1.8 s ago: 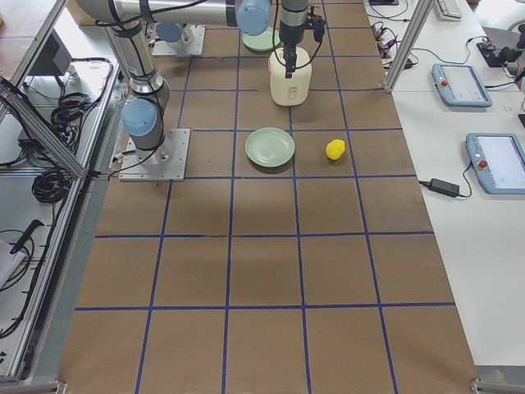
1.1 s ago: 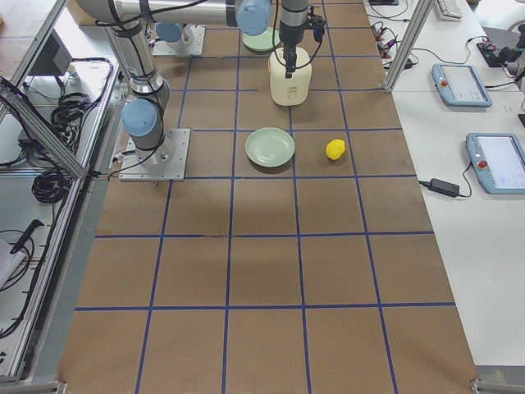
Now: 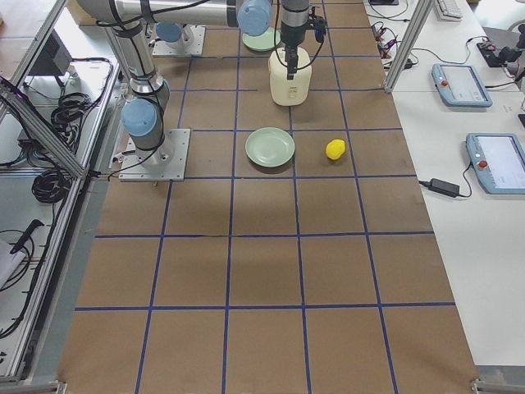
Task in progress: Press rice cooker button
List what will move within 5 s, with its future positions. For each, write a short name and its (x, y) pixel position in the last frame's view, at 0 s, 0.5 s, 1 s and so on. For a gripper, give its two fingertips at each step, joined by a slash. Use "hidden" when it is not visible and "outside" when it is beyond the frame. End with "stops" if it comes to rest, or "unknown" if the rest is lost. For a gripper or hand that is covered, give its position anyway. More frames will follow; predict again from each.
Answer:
robot's right gripper: (288, 62)/(291, 79) (290, 69)/(292, 77) (291, 71)/(291, 71) (289, 63)/(289, 63) (290, 58)/(290, 58) (294, 56)/(294, 56) (298, 58)/(298, 59) (298, 62)/(298, 62) (296, 63)/(296, 63) (294, 66)/(294, 66) (295, 69)/(295, 69)

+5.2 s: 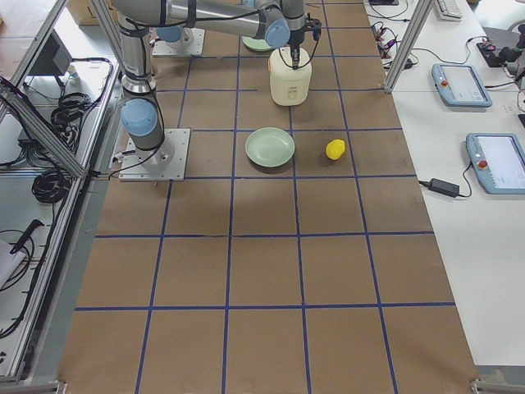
cream rice cooker with hinged lid: (290, 77) (290, 77) (290, 76) (290, 76) (290, 74) (290, 70) (290, 67) stops
robot's right gripper: (295, 68)/(295, 69) (294, 67)/(294, 67) (292, 64)/(292, 64) (291, 60)/(291, 64) (290, 50)/(291, 64) (293, 46)/(294, 60) (298, 43)/(300, 58) (298, 46)/(300, 62) (297, 53)/(299, 70) (295, 58)/(297, 75) (291, 60)/(293, 77)

